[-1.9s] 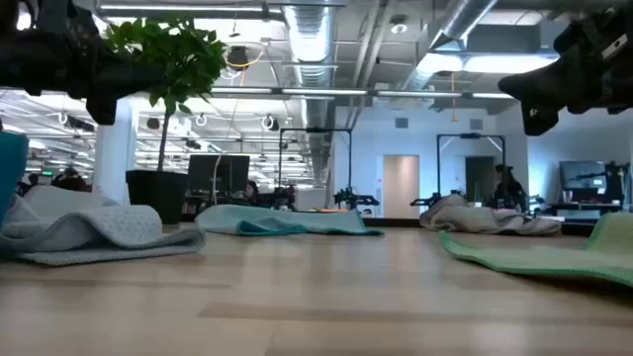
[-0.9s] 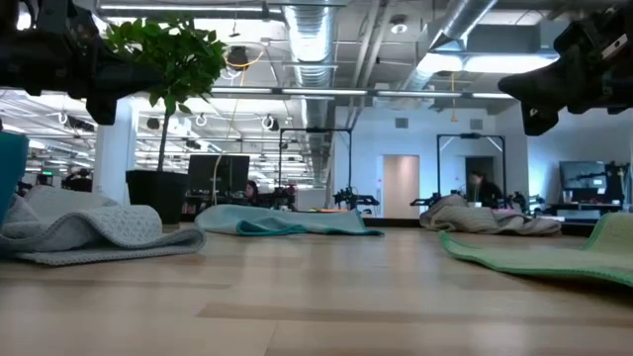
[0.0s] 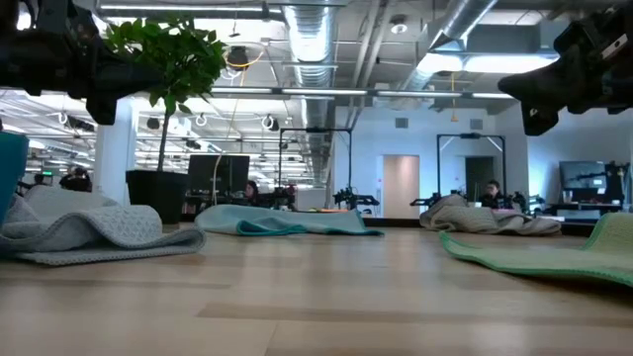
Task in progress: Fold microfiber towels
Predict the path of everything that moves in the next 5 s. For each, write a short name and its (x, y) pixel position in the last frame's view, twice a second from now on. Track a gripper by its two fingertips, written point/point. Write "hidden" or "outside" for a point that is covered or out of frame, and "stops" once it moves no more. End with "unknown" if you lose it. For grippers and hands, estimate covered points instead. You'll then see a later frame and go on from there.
robot's left gripper: (163, 79)/(163, 79) (163, 80)/(163, 80) (163, 80)/(163, 80) (163, 74)/(163, 74) (161, 31)/(161, 31) (175, 39)/(175, 39) stops
robot's right gripper: (502, 84)/(499, 87) (502, 84)/(499, 87) (502, 84)/(499, 87) (507, 28)/(504, 33) (496, 30)/(496, 30) (487, 75)/(487, 76) (493, 104)/(498, 108) (481, 125)/(498, 135) (471, 172)/(490, 179) (481, 208)/(501, 212) (469, 221)/(488, 225)

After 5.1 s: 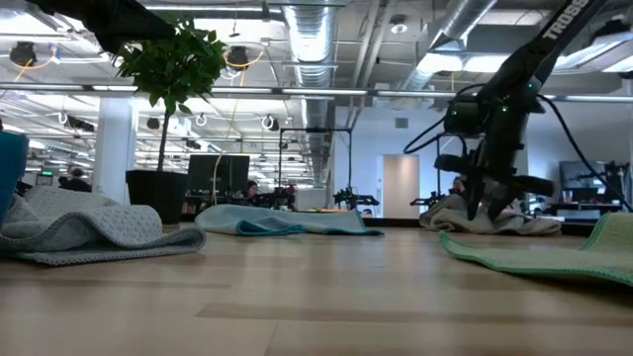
light gray microfiber towel: (484, 219) (468, 211) (452, 204) (437, 197) (423, 190) (416, 185) (415, 184) (415, 184) (415, 184) (414, 180) (407, 166)
robot's left gripper: (177, 34)/(177, 34) (177, 34)/(177, 34) (177, 34)/(177, 34) (178, 38)/(179, 36) (218, 76)/(221, 69) (284, 122)/(287, 115) (366, 135)/(372, 131) (368, 145)/(374, 141) (371, 163)/(376, 160) (371, 164)/(371, 164) (336, 131)/(336, 131)
robot's right gripper: (466, 221)/(483, 225) (466, 225)/(474, 227) (434, 182)/(434, 182) (418, 140)/(418, 140) (408, 123)/(408, 124) (417, 109)/(417, 109) (419, 104)/(419, 105) (418, 106)/(418, 107) (417, 105)/(417, 106) (426, 107)/(426, 108) (461, 94)/(461, 95)

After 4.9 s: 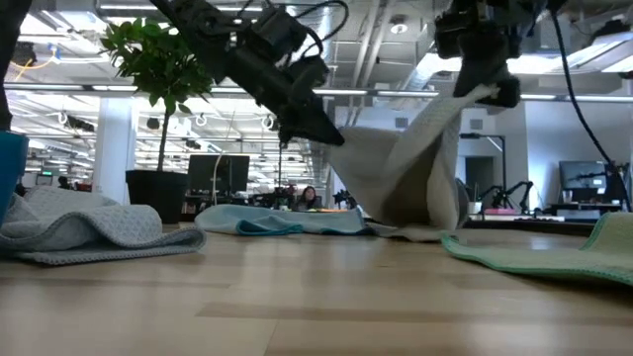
light gray microfiber towel: (409, 171) (395, 147) (380, 123) (363, 119) (361, 135) (370, 153) (361, 161) (348, 170) (349, 185) (357, 199) (364, 207)
robot's left gripper: (344, 142)/(344, 142) (303, 80)/(303, 80) (288, 50)/(288, 50) (280, 48)/(280, 48) (289, 56)/(289, 56) (279, 75)/(279, 75) (230, 96)/(230, 96) (180, 135)/(180, 135) (198, 144)/(198, 144) (250, 155)/(250, 155) (272, 178)/(272, 178)
robot's right gripper: (458, 97)/(458, 98) (465, 88)/(466, 88) (452, 48)/(453, 49) (456, 59)/(457, 60) (451, 70)/(451, 71) (471, 95)/(472, 95) (480, 111)/(480, 112) (485, 129)/(485, 129) (469, 152)/(469, 152) (468, 172)/(469, 172) (468, 173)/(468, 173)

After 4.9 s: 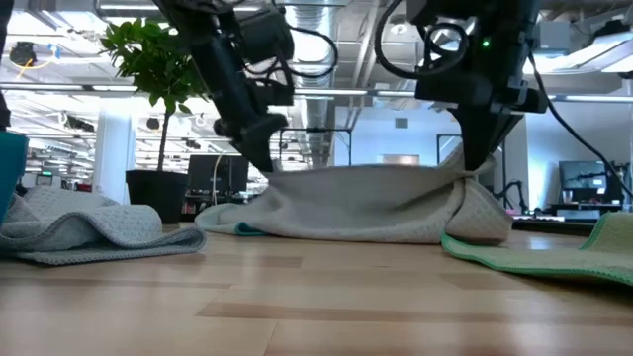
light gray microfiber towel: (363, 206) (367, 211) (371, 217) (374, 222) stops
robot's left gripper: (271, 175)/(271, 175) (281, 173)/(281, 173) (289, 182)/(293, 184) (289, 153)/(297, 154) (262, 83)/(267, 75) (250, 71)/(255, 61) (249, 72)/(254, 62) (249, 72)/(254, 62) (247, 73)/(253, 63) stops
robot's right gripper: (470, 173)/(470, 173) (465, 174)/(467, 173) (461, 174)/(469, 173) (465, 177)/(484, 174) (390, 164)/(403, 170) (377, 207)/(390, 209) (387, 231)/(398, 229) (399, 227)/(408, 221) (404, 212)/(410, 210) (402, 235)/(408, 234) (402, 232)/(409, 229)

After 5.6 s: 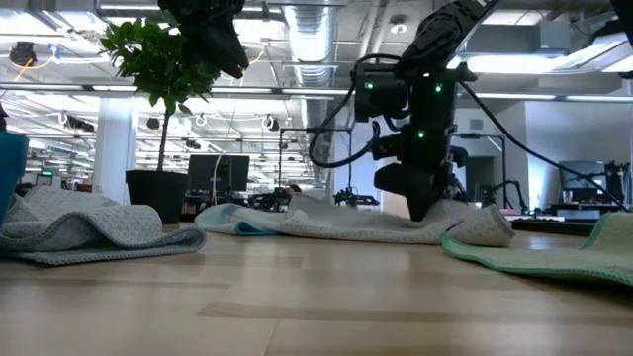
light gray microfiber towel: (376, 222) (376, 223) (375, 225) (376, 226) (378, 227) (393, 219) (403, 208) (405, 198) (405, 193) stops
robot's left gripper: (243, 77)/(248, 67) (232, 84)/(235, 75) (245, 111)/(245, 102) (257, 105)/(257, 95) (257, 105)/(257, 93) (256, 105)/(255, 94) (254, 106)/(254, 94) (280, 130)/(272, 125) (363, 158)/(364, 156) (367, 182)/(374, 185) (364, 164)/(372, 165)
robot's right gripper: (415, 226)/(423, 219) (415, 150)/(421, 154) (451, 200)/(453, 201) (467, 243)/(467, 237) (487, 251)/(485, 244) (489, 209)/(489, 209) (468, 158)/(468, 158) (446, 139)/(446, 139) (439, 128)/(439, 128) (434, 121)/(434, 121) (438, 122)/(438, 122)

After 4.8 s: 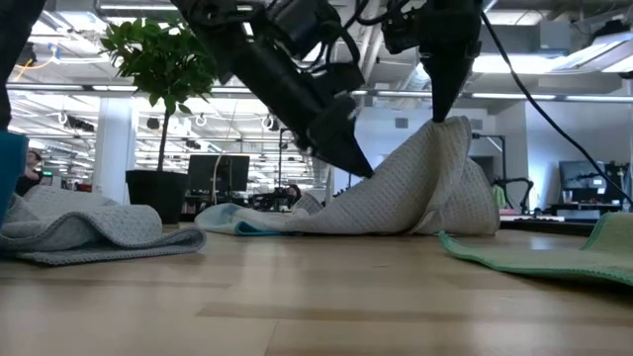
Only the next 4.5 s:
light gray microfiber towel: (405, 191) (405, 191) (405, 191) (405, 191) (397, 196) (379, 204) (350, 209) (347, 210) (335, 211) (313, 207)
teal microfiber towel: (285, 222) (285, 222) (285, 222) (285, 222) (282, 222) (276, 222) (267, 220) (267, 220) (264, 220) (260, 221)
robot's left gripper: (367, 173)/(374, 175) (365, 194)/(372, 198) (347, 209)/(353, 216) (336, 219)/(339, 227) (328, 229)/(332, 237) (313, 230)/(313, 230) (318, 195)/(318, 195) (313, 197)/(313, 197) (295, 198)/(295, 198) (288, 179)/(288, 179)
robot's right gripper: (438, 122)/(438, 122) (437, 122)/(437, 122) (437, 122)/(437, 122) (436, 121)/(436, 121) (436, 121)/(436, 121) (464, 123)/(464, 123) (439, 117)/(439, 118) (390, 107)/(393, 114) (365, 139)/(365, 147) (388, 149)/(390, 155)

